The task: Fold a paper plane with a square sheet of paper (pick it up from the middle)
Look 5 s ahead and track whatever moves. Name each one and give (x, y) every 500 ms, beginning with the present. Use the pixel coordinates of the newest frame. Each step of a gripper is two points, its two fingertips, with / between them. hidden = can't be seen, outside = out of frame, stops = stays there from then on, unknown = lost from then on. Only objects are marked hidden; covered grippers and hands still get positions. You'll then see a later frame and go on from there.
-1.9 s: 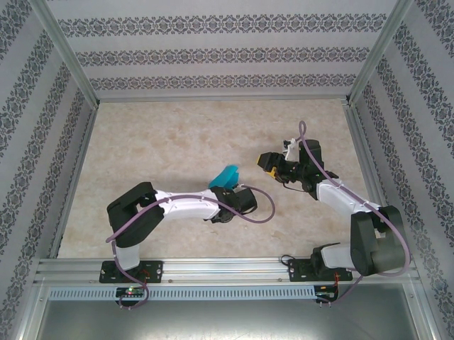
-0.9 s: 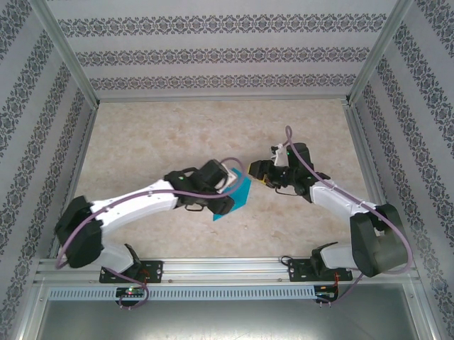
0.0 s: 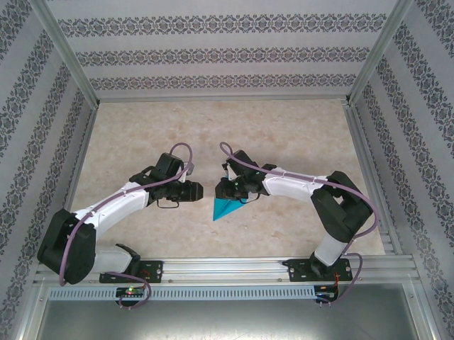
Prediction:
robot's left gripper: (193, 194)/(202, 194) (197, 198)/(206, 198) (210, 202)/(218, 202) (223, 208)/(228, 208) (222, 205)/(229, 205) (228, 204)/(230, 204) (226, 203)/(226, 203) (223, 202)/(224, 202) (223, 203)/(225, 203) (227, 203)/(228, 203) (226, 202)/(230, 203)
robot's right gripper: (217, 196)/(221, 196) (229, 205)/(231, 206) (234, 210)/(236, 210) (235, 209)/(237, 210) (237, 208)/(238, 208) (237, 206)/(238, 207) (235, 203)/(236, 203) stops

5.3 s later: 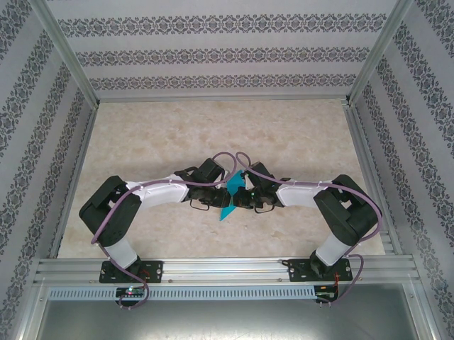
robot's left gripper: (224, 202)/(228, 203) (225, 201)/(226, 201) (230, 204)/(230, 204) (232, 205)/(233, 205) (233, 206)/(234, 206) (233, 206)/(234, 206) (235, 205)/(236, 205) (235, 207)/(236, 207) (235, 207)/(238, 207) stops
robot's right gripper: (235, 203)/(235, 203) (235, 203)/(235, 203) (235, 203)/(235, 203) (237, 203)/(237, 203) (241, 199)/(241, 199) (242, 202)/(242, 202) (242, 202)/(242, 202) (242, 202)/(242, 202) (246, 196)/(246, 197) (247, 190)/(247, 190) (244, 196)/(244, 196)

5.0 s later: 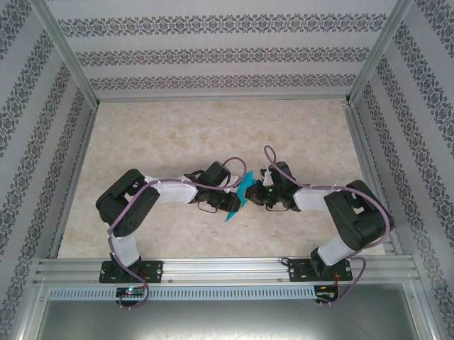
robot's left gripper: (236, 207)/(239, 208) (235, 205)/(239, 207) (229, 209)/(233, 211) (229, 211)/(232, 212) (228, 212)/(231, 214) (227, 214)/(230, 216) (223, 219)/(227, 221) (219, 224)/(223, 226) (230, 209)/(232, 210) stops

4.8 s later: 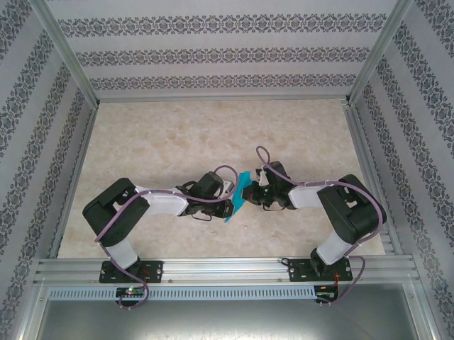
robot's right gripper: (242, 197)/(242, 197) (238, 193)/(238, 193) (236, 194)/(236, 194) (242, 186)/(243, 186) (244, 181)/(244, 181) (235, 187)/(236, 187) (237, 184)/(238, 185) (237, 183)/(238, 184) (244, 171)/(245, 172) (249, 167)/(250, 168) (243, 176)/(244, 177)

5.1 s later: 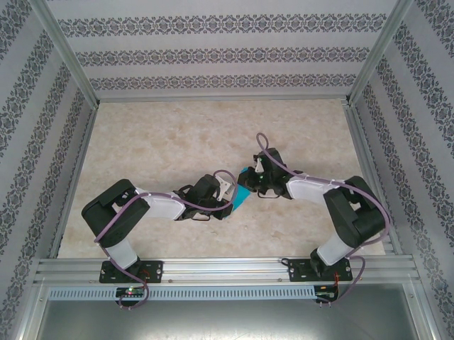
teal folded paper: (243, 188) (240, 191) (235, 193) (233, 193) (235, 192) (236, 191) (236, 191) (235, 191) stops
robot's left gripper: (230, 209)/(231, 209) (227, 210)/(229, 211) (221, 218)/(223, 219) (217, 225)/(218, 226) (219, 213)/(226, 217) (222, 209)/(232, 215) (221, 208)/(229, 213) (221, 206)/(226, 209) (222, 206)/(223, 207) stops
robot's right gripper: (238, 181)/(239, 182) (234, 189)/(235, 189) (231, 189)/(232, 189) (229, 187)/(230, 188) (233, 174)/(239, 177) (252, 177)/(260, 181) (253, 180)/(261, 185) (251, 182)/(259, 187) (237, 191)/(246, 196) (230, 197)/(238, 202) (226, 196)/(234, 201)

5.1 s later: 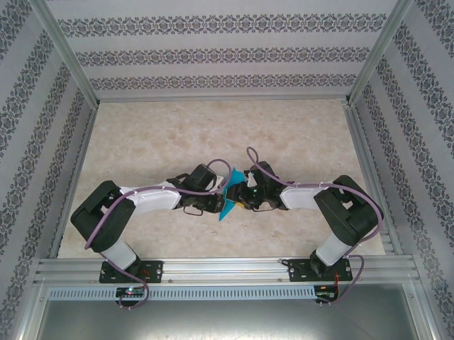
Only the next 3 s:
teal folded paper: (232, 189) (230, 188) (230, 187) (233, 172) (235, 181) stops
robot's left gripper: (221, 206)/(223, 207) (220, 205)/(222, 205) (217, 203)/(221, 204) (212, 195)/(221, 196) (206, 190)/(219, 191) (187, 172)/(208, 179) (153, 161)/(177, 164)
robot's right gripper: (226, 197)/(233, 202) (224, 198)/(228, 200) (229, 198)/(229, 198) (235, 182)/(235, 182) (237, 187)/(241, 187) (240, 175)/(251, 173) (260, 172)/(275, 168)

